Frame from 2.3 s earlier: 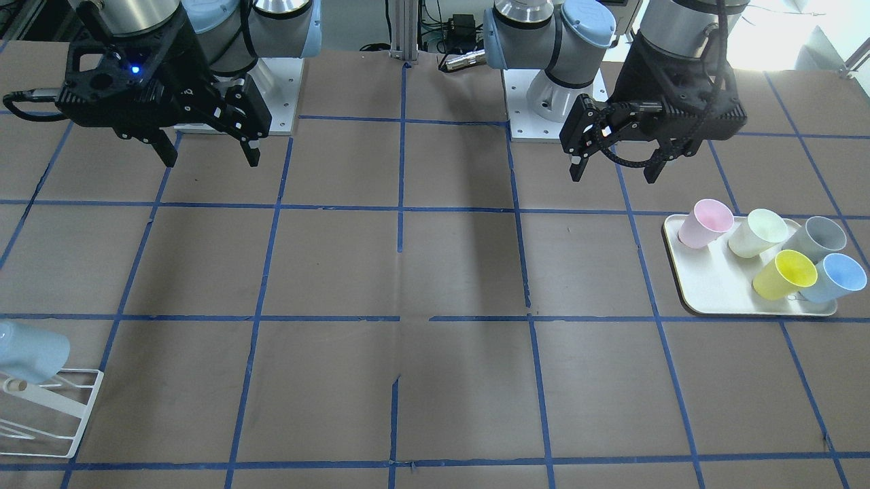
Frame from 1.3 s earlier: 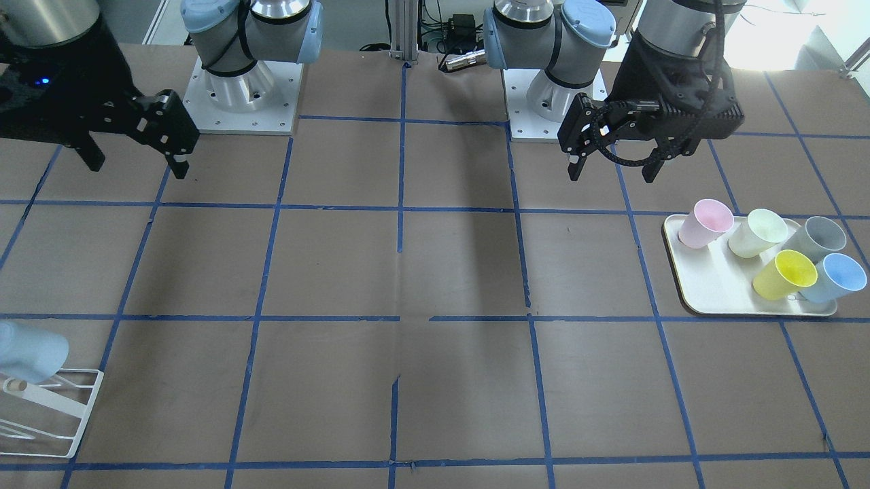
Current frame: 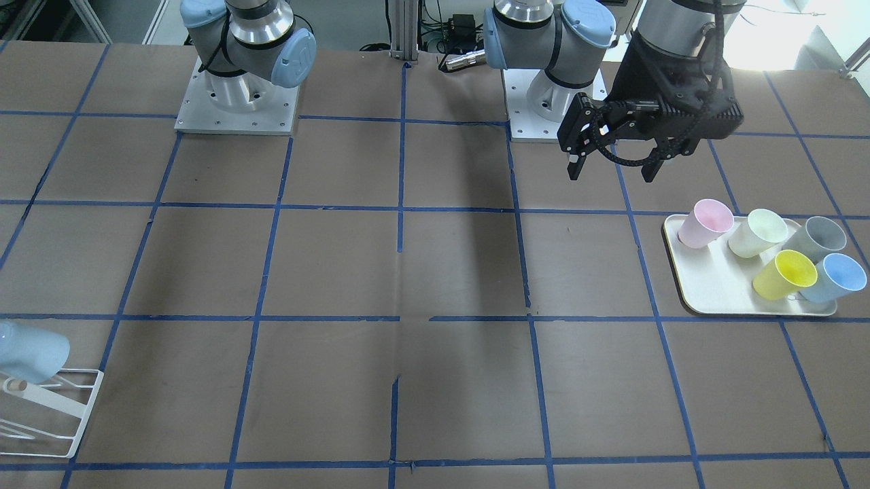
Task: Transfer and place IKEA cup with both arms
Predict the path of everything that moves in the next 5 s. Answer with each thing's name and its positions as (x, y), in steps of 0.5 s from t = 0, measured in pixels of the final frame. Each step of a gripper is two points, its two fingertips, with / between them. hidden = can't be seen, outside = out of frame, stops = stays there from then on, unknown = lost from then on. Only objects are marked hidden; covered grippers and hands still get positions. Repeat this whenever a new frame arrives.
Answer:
light blue plastic cup: (27, 352) (27, 352) (27, 352) (27, 352) (27, 352) (27, 352) (28, 354) (20, 346) (7, 332) (5, 288) (10, 224)
robot's left gripper: (641, 179)/(574, 178) (641, 179)/(574, 178) (641, 179)/(574, 178) (641, 179)/(573, 178) (641, 179)/(573, 178) (640, 179)/(573, 178) (640, 179)/(573, 178) (641, 179)/(573, 178) (641, 179)/(574, 178) (642, 179)/(574, 178) (623, 182)/(558, 176)
robot's right gripper: outside (3, 255)/outside (15, 303)/outside (28, 320)/outside (43, 320)/outside (51, 321)/outside (50, 327)/outside (41, 331)/outside (18, 319)/outside outside outside

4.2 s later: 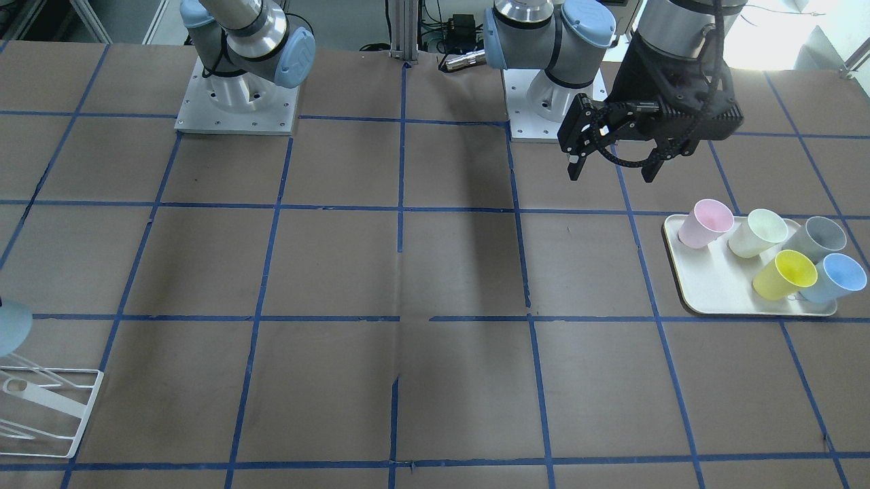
light blue plastic cup: (1, 326) (7, 262) (12, 199) (84, 182) (157, 166) (231, 144) (292, 122) (303, 108) (317, 104) (330, 106) (344, 112)
robot's left gripper: (641, 179)/(574, 178) (641, 180)/(574, 178) (611, 184)/(550, 173) (581, 185)/(536, 163) (531, 192)/(515, 160) (479, 183)/(481, 139) (433, 175)/(442, 124) (405, 173)/(422, 122) (378, 180)/(397, 133) (360, 175)/(380, 123) (357, 175)/(378, 120)
robot's right gripper: (4, 300)/outside outside (17, 172)/outside (96, 158)/(43, 168) (195, 145)/(151, 155) (267, 130)/(235, 145) (295, 110)/(273, 120) (301, 103)/(286, 99) (308, 101)/(298, 93) (330, 111)/(317, 106) (345, 111)/(329, 108)

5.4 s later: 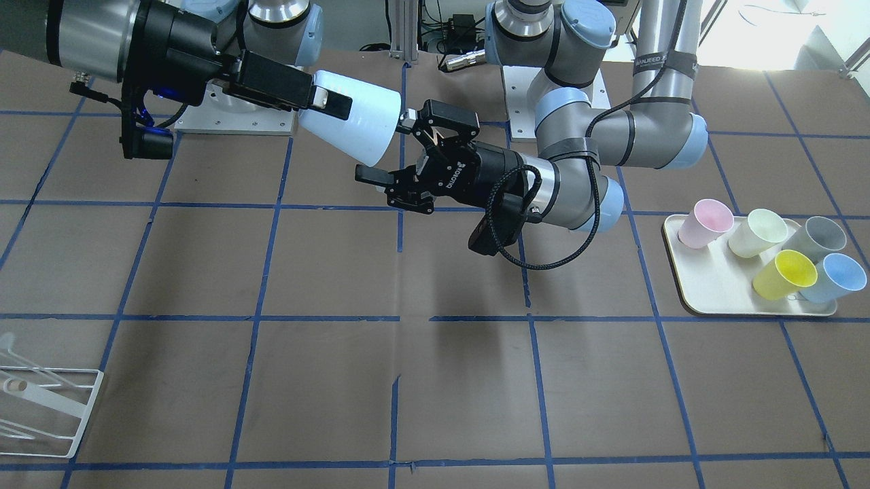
light blue plastic cup: (353, 115) (355, 114) (356, 112) (356, 107) (355, 102) (356, 98) (368, 112) (410, 184) (452, 257) (554, 281) (639, 274)
robot's left gripper: (355, 171)/(375, 117) (352, 170)/(369, 121) (349, 157)/(360, 127) (352, 139)/(354, 133) (352, 135)/(354, 131) (355, 129)/(356, 126) (363, 143)/(363, 141) (379, 194)/(378, 192) (461, 268)/(459, 267) (574, 285)/(572, 285) (683, 277)/(681, 277)
robot's right gripper: (349, 112)/(333, 112) (352, 111)/(336, 111) (351, 107)/(336, 108) (350, 107)/(334, 108) (348, 105)/(328, 106) (344, 103)/(322, 105) (308, 110)/(289, 111) (265, 121)/(229, 119) (241, 123)/(181, 116) (235, 145)/(164, 136) (242, 158)/(171, 156)

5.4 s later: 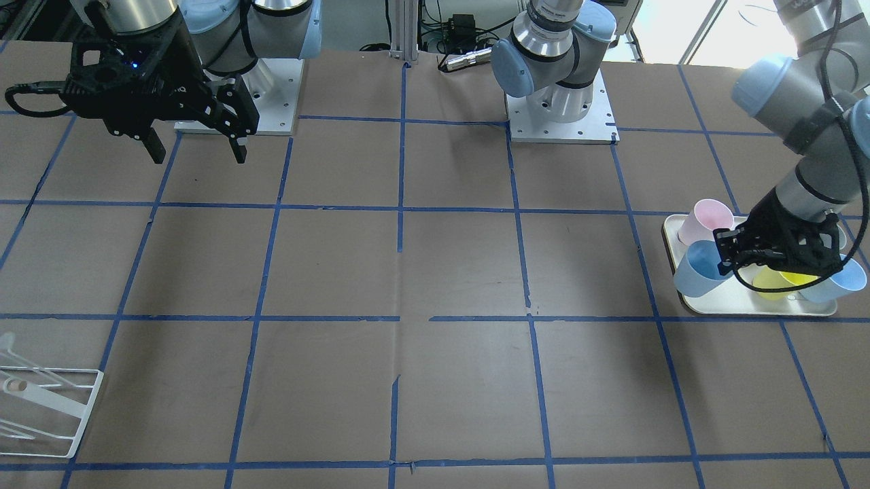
light blue plastic cup: (700, 269) (712, 272) (724, 275) (735, 279) (731, 282) (728, 285) stops
robot's left gripper: (728, 272)/(726, 271) (749, 273)/(747, 273) (747, 279)/(745, 278) (763, 277)/(730, 271) (761, 276)/(724, 269) (767, 278)/(730, 270) (779, 270)/(738, 262) (767, 261)/(712, 255) (670, 213)/(603, 207) (640, 182)/(571, 175) (639, 161)/(572, 158)

